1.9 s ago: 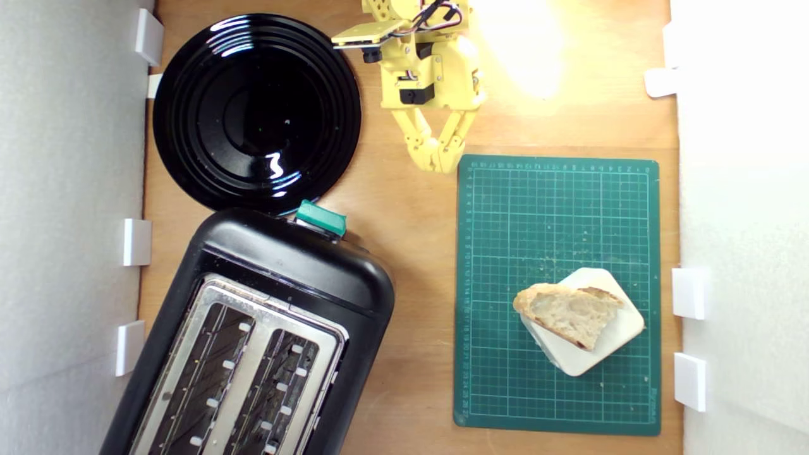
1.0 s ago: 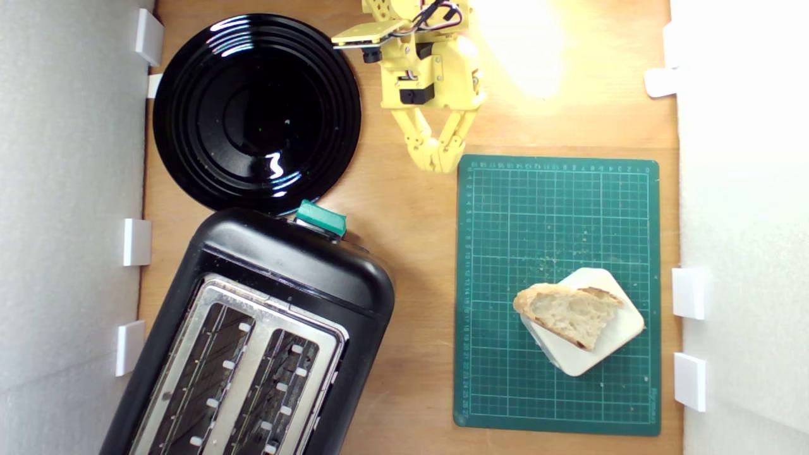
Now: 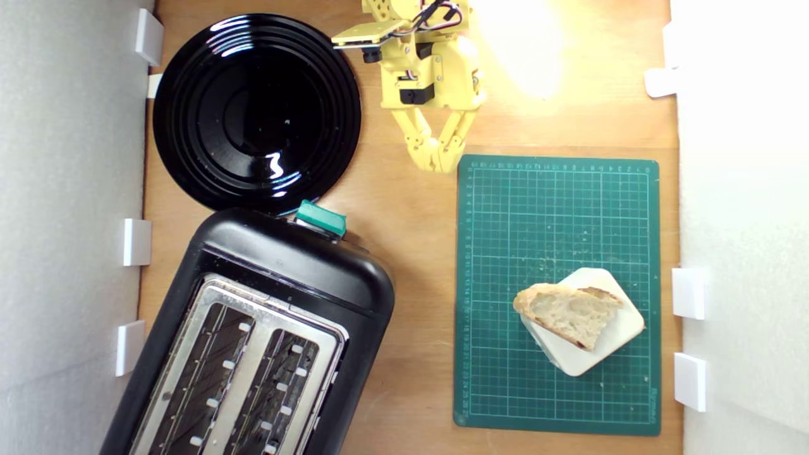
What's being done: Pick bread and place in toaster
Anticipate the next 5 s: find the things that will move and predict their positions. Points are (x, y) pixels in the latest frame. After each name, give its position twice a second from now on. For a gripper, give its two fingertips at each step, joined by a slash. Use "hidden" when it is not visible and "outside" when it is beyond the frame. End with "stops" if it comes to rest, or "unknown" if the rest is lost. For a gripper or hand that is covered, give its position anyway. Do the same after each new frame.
robot's right gripper: (441, 175)/(440, 174) (441, 175)/(440, 174) (445, 189)/(444, 188) (435, 225)/(434, 225) (482, 220)/(480, 220) (502, 189)/(501, 189) (489, 208)/(488, 209) (492, 217)/(491, 217) (501, 216)/(501, 216) (500, 220)/(500, 220) (518, 239)/(508, 241)

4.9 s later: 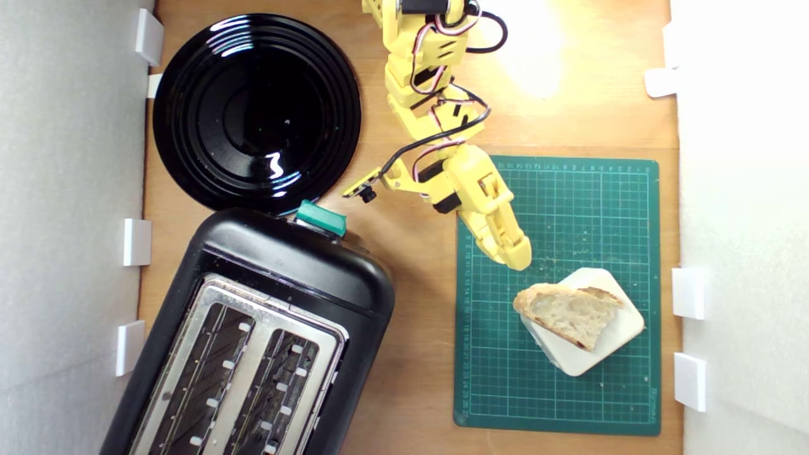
robot's right gripper: (516, 237)/(508, 239) (517, 252)/(502, 252) (521, 262)/(505, 262) (537, 274)/(519, 275) (540, 277)/(521, 277) (545, 293)/(524, 290) (552, 300)/(531, 298) (552, 300)/(531, 297) (545, 293)/(532, 291) stops

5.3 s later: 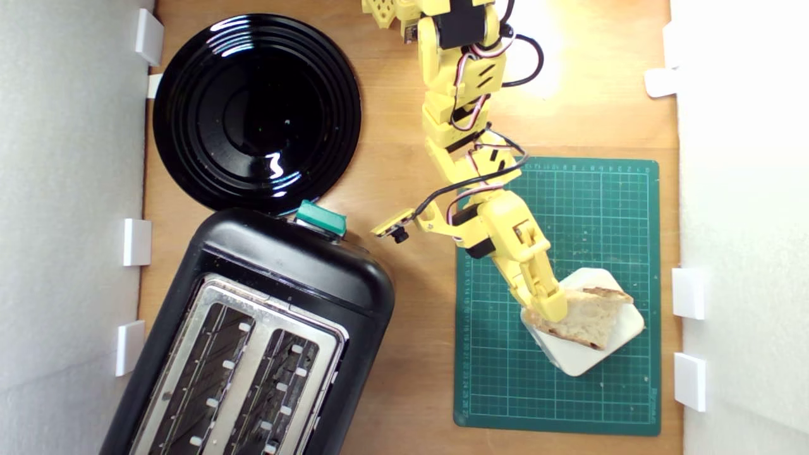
slice of bread: (579, 316) (579, 316) (585, 351) (595, 370) (550, 349) (437, 317) (342, 280) (282, 255) (226, 246) (167, 247) (145, 285)
robot's right gripper: (543, 293)/(535, 294) (539, 289)/(534, 290) (540, 310)/(534, 314) (532, 319)/(525, 330) (500, 294)/(483, 307) (424, 291)/(401, 294) (359, 266)/(335, 260) (306, 252)/(282, 244) (276, 246)/(250, 236) (200, 240)/(174, 228) (175, 281)/(150, 268)

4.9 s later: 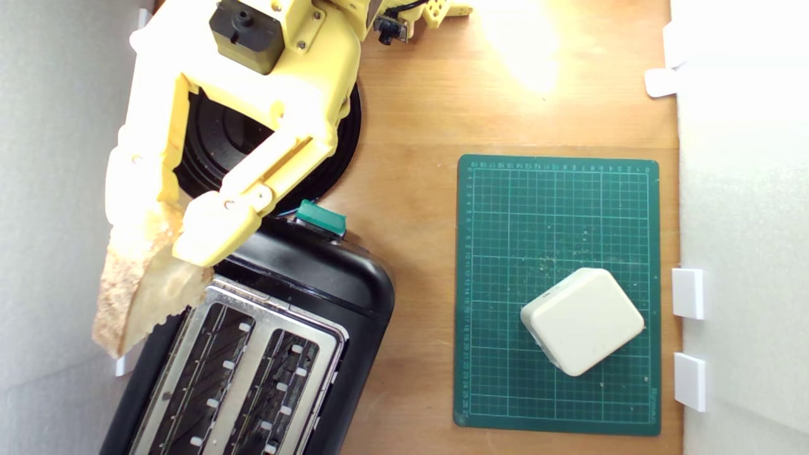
slice of bread: (148, 279) (134, 307) (128, 331) (132, 338) (144, 342) (165, 347) (183, 351) (189, 354) (195, 355) (203, 356) (211, 354)
robot's right gripper: (183, 274)/(158, 262) (171, 307)/(146, 295) (171, 329)/(145, 317) (175, 340)/(149, 328) (193, 350)/(168, 338) (214, 355)/(189, 344) (224, 364)/(201, 354) (228, 369)/(206, 359) (229, 370)/(208, 360) (235, 375)/(215, 365) (238, 375)/(220, 365)

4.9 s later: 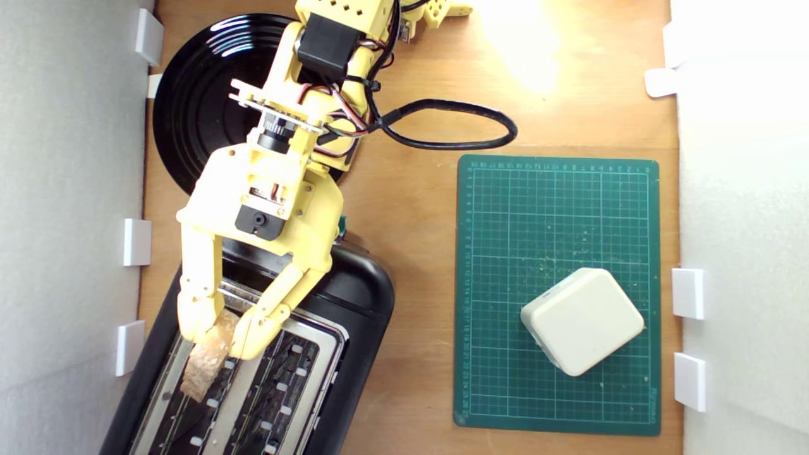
robot's right gripper: (238, 375)/(220, 365) (240, 381)/(212, 366) (245, 399)/(191, 369) (242, 398)/(186, 367) (229, 325)/(162, 305) (417, 276)/(381, 276) (444, 252)/(406, 248) (441, 241)/(403, 237) (428, 235)/(394, 223) (418, 205)/(390, 187) (409, 173)/(398, 163)

